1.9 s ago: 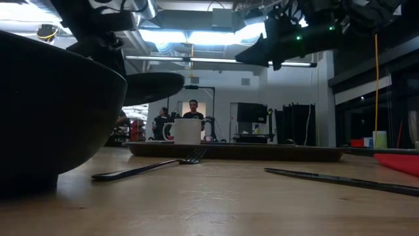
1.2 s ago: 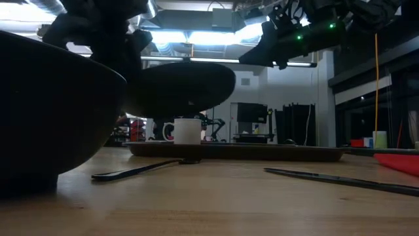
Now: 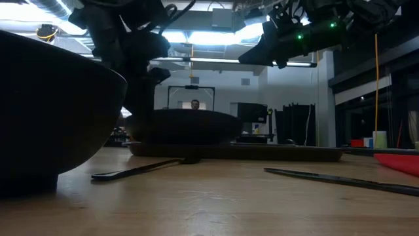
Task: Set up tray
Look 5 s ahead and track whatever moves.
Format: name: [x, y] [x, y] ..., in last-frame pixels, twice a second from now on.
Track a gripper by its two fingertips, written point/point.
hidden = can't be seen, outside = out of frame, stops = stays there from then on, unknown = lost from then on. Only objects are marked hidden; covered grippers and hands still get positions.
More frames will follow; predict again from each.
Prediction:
black plate: [184, 127] [185, 130] [187, 132] [189, 140] stops
robot's left gripper: [151, 123]/[151, 123] [152, 129]/[152, 129] [161, 126]/[159, 127] [161, 126]/[159, 127] [162, 125]/[160, 127] [160, 115]/[157, 116] [154, 91]/[151, 91] [144, 67]/[137, 60] [134, 38]/[122, 16] [112, 15]/outside [87, 36]/outside
robot's right gripper: [238, 59]/[239, 60] [238, 59]/[239, 60] [238, 59]/[239, 60] [238, 60]/[239, 60] [238, 60]/[239, 60] [238, 60]/[239, 60] [238, 60]/[239, 60] [238, 62]/[239, 63] [240, 68]/[240, 68] [238, 62]/[238, 62] [237, 55]/[238, 56]

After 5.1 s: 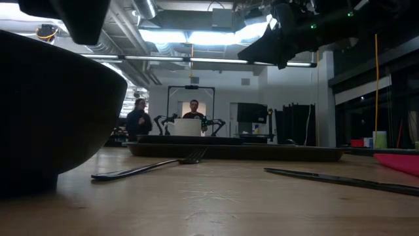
black bowl: [50, 110] [50, 110] [50, 110] [51, 111] [57, 107] [67, 72] [84, 37] [100, 35] [128, 67] [157, 84] [177, 100]
robot's left gripper: [88, 42]/outside [70, 61]/[73, 25] [56, 83]/[54, 53] outside outside outside outside [80, 6]/[79, 6] [118, 61]/[118, 61] [154, 79]/[154, 79] [163, 96]/[163, 96]
robot's right gripper: [237, 55]/[238, 56] [238, 55]/[238, 56] [238, 55]/[238, 56] [238, 55]/[238, 56] [238, 55]/[238, 56] [238, 56]/[238, 57] [238, 56]/[238, 57] [237, 62]/[237, 63] [235, 73]/[236, 74] stops

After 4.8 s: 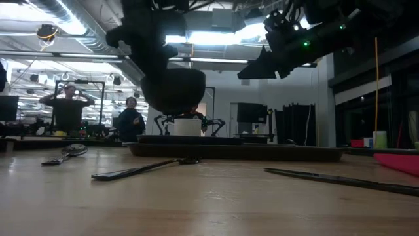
black bowl: [174, 91] [183, 112] [184, 126] [188, 125] [192, 124] [194, 124] [196, 126] stops
robot's left gripper: [161, 87]/[161, 87] [166, 109]/[166, 109] [167, 125]/[167, 125] [170, 124]/[170, 124] [176, 123]/[176, 123] [178, 122]/[177, 123] [181, 121]/[178, 122] [184, 109]/[178, 111] [181, 58]/[176, 58] [152, 62]/[151, 62] [136, 44]/[136, 44]
robot's right gripper: [237, 76]/[237, 76] [237, 70]/[237, 70] [236, 69]/[237, 70] [236, 71]/[237, 71] [236, 71]/[237, 71] [236, 71]/[237, 71] [237, 72]/[238, 73] [237, 73]/[238, 73] [237, 73]/[238, 73] [237, 72]/[238, 72] [233, 63]/[233, 64]

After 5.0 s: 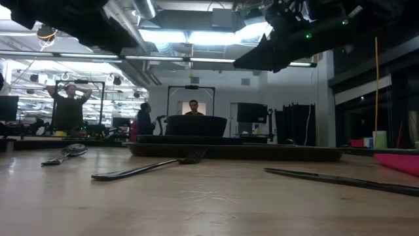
robot's left gripper: [136, 44]/[136, 44] [121, 33]/[121, 33] [125, 37]/[125, 37] [125, 37]/[125, 37] [125, 37]/[125, 37] [126, 38]/[126, 37] stops
robot's right gripper: [233, 63]/[233, 64] [249, 62]/[249, 62] [317, 47]/[317, 48] outside outside outside outside outside outside outside outside

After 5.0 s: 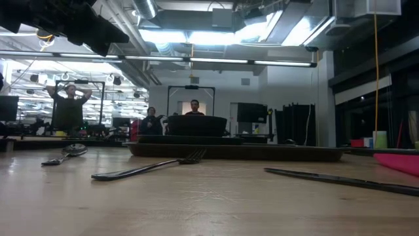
red cloth napkin: [401, 163] [400, 163] [400, 163] [400, 163] [400, 163] [400, 163] [401, 163] [404, 163] [397, 127] [388, 100] [362, 82]
robot's right gripper: outside outside outside outside outside outside outside outside outside outside [410, 12]/[409, 13]

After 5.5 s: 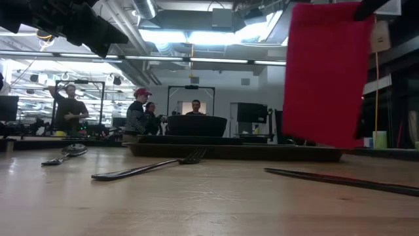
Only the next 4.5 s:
red cloth napkin: [326, 75] [307, 69] [295, 86] [282, 91] [268, 94] [266, 101] [261, 116] [265, 122] [267, 126] [274, 136]
robot's right gripper: [360, 21]/[360, 21] [331, 25]/[331, 25] [301, 44]/[301, 44] [283, 54]/[283, 53] [276, 60]/[275, 59] [274, 69]/[273, 69] [267, 89]/[267, 89] [270, 102]/[269, 102] [275, 111]/[274, 111] [284, 132]/[283, 131]

